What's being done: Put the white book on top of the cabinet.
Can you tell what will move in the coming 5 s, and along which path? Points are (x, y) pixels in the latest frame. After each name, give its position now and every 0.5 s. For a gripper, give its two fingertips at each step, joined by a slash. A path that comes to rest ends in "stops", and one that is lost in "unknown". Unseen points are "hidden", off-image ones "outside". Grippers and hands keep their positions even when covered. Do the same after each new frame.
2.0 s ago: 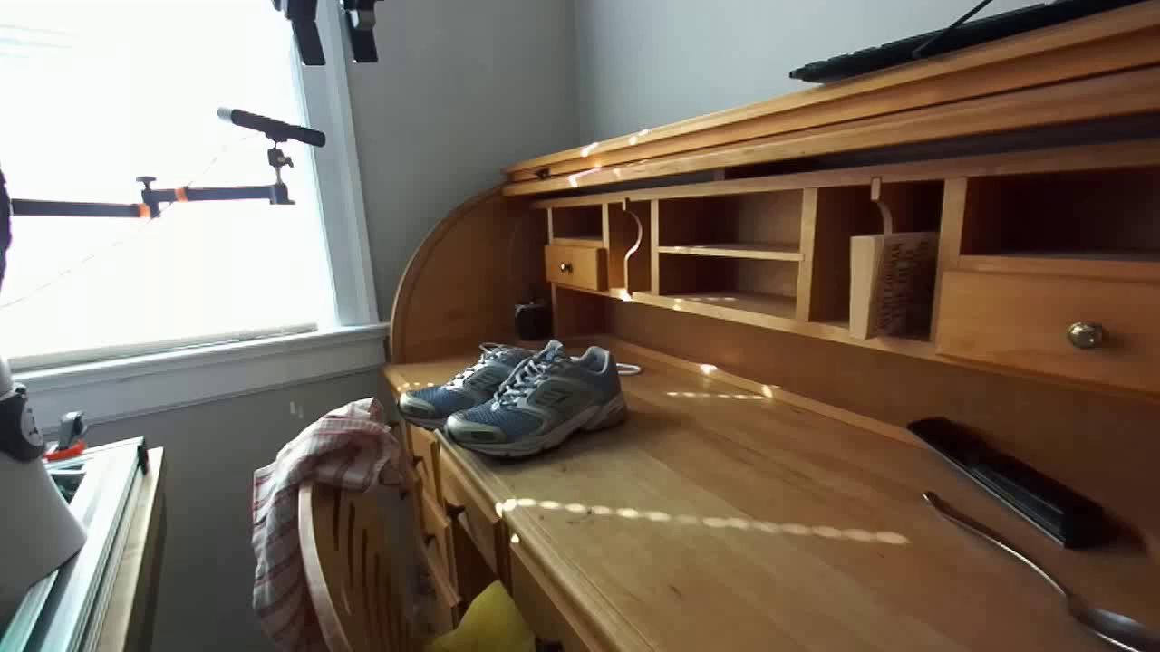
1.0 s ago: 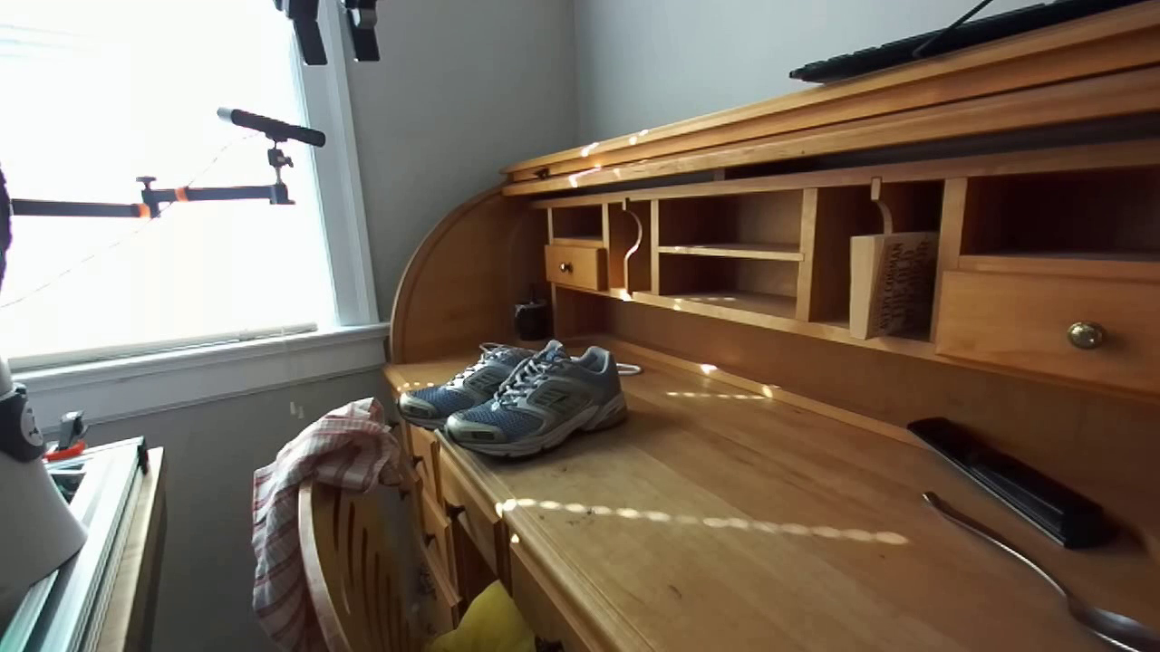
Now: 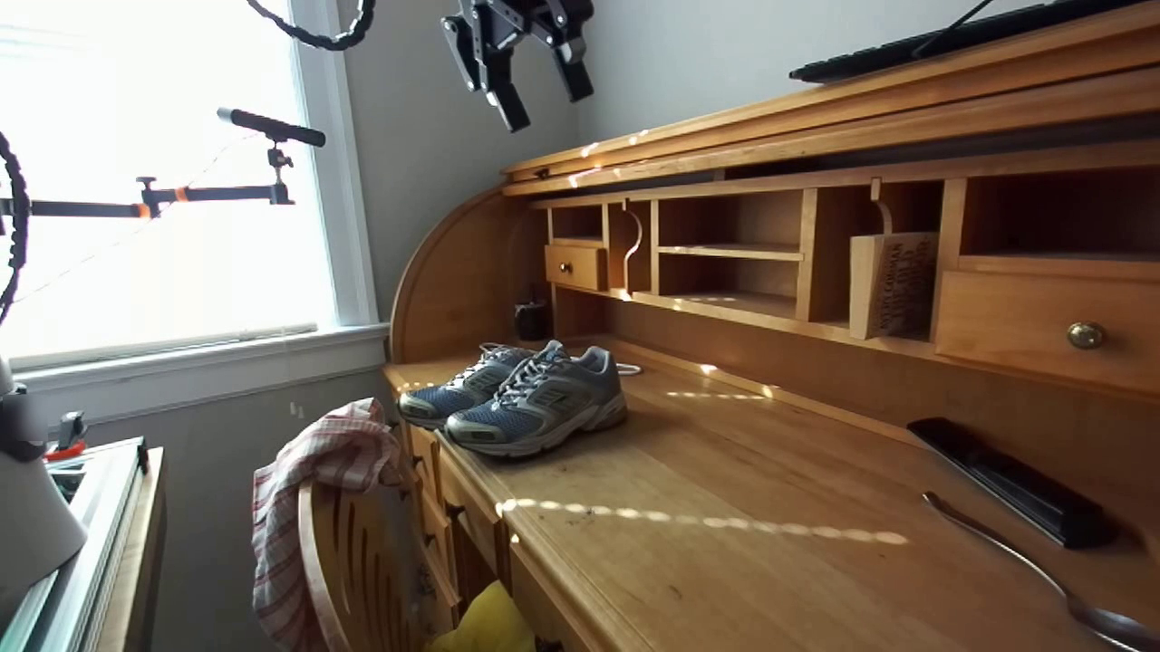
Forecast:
gripper: (585, 103)/(526, 131) (662, 149)/(595, 178) (673, 145)/(605, 176) (756, 167)/(678, 202) (788, 214)/(711, 234) (816, 215)/(736, 232) (877, 244)/(786, 261) (905, 267)/(814, 279) (910, 280)/(823, 287) (909, 289)/(826, 292) (900, 302)/(849, 302)

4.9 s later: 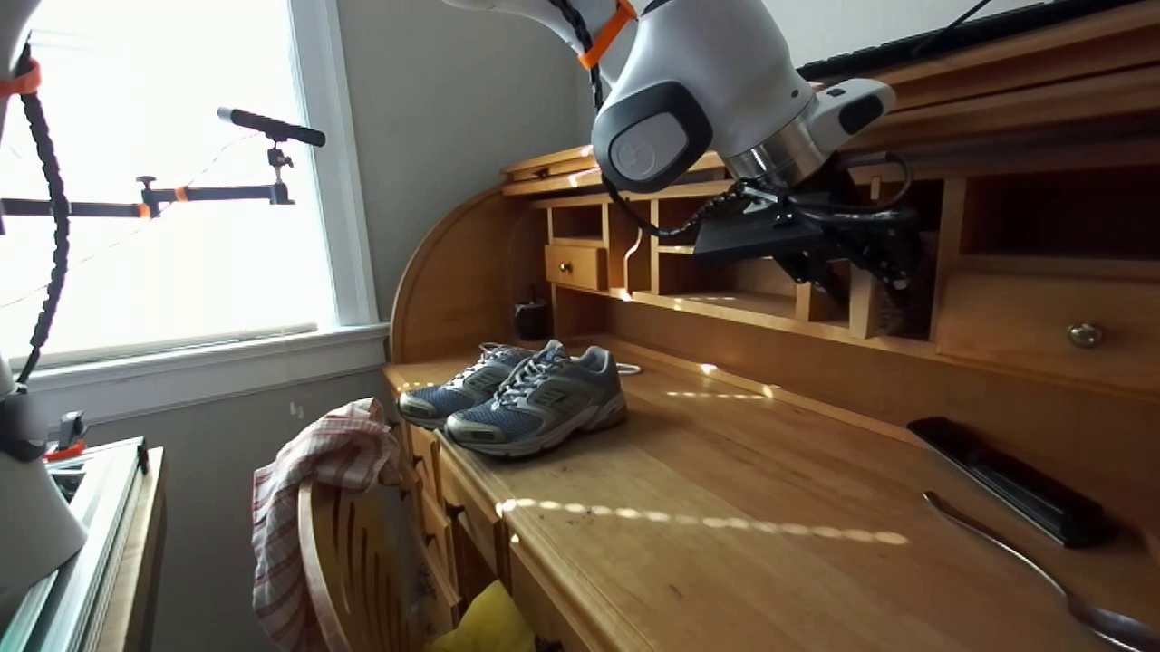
white book: (899, 284) (905, 284) (906, 286) (869, 280) (790, 274) (699, 263) (652, 221) (605, 179) (576, 142) (596, 119) (617, 94)
gripper: (902, 301)/(844, 302) (890, 303)/(873, 303) (896, 305)/(878, 305) (845, 293)/(827, 294) (761, 278)/(744, 279) (669, 253)/(653, 252) (589, 208)/(572, 206) (557, 152)/(539, 151) (566, 105)/(548, 105) (591, 83)/(574, 85) (627, 63)/(610, 68)

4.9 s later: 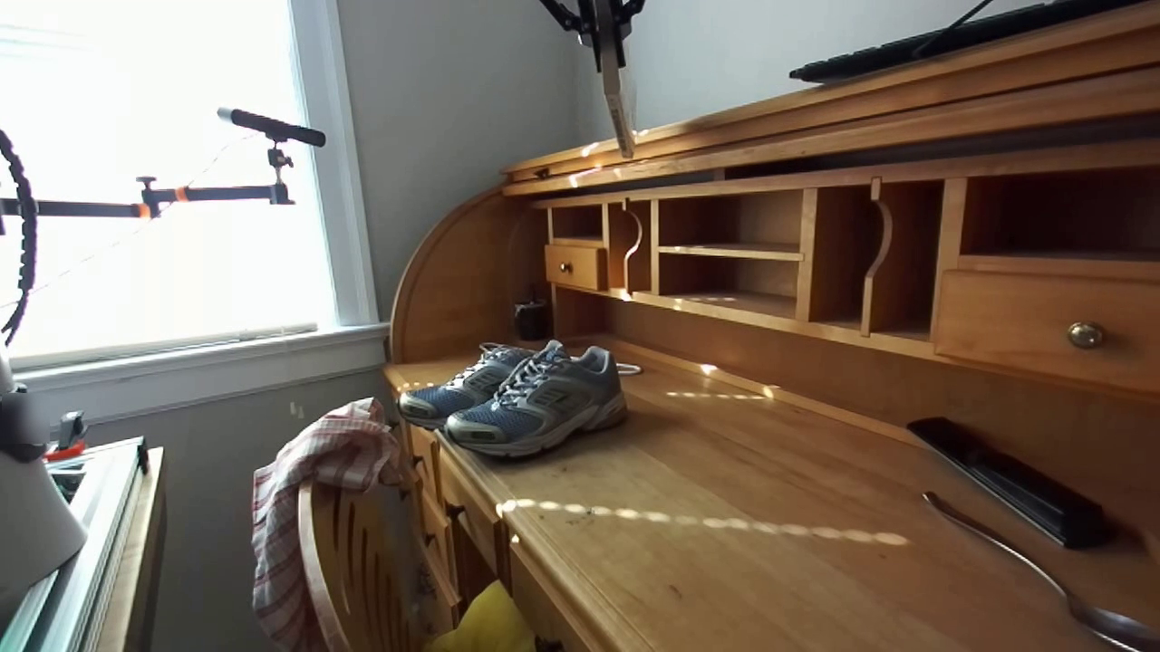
white book: (614, 96) (635, 79) (652, 59) (677, 42) (710, 58) (731, 72) (738, 87) (742, 100) stops
gripper: (620, 67)/(604, 71) (655, 47)/(639, 54) (653, 35)/(638, 42) (688, 15)/(673, 25) (730, 50)/(717, 61) (744, 60)/(732, 71) (755, 73)/(741, 86) (770, 69)/(728, 108) (773, 42)/(714, 95) (767, 7)/(696, 58) outside/(646, 37)

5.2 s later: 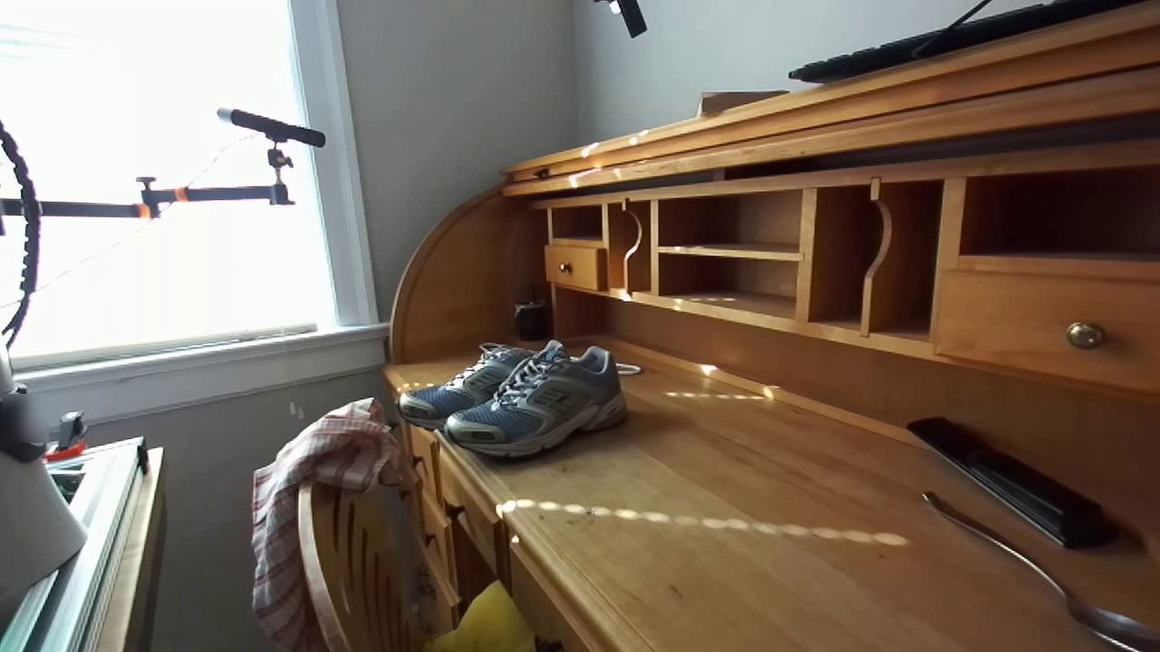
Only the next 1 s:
gripper: outside/(643, 33) (647, 29)/(595, 61) (577, 90)/(538, 107)

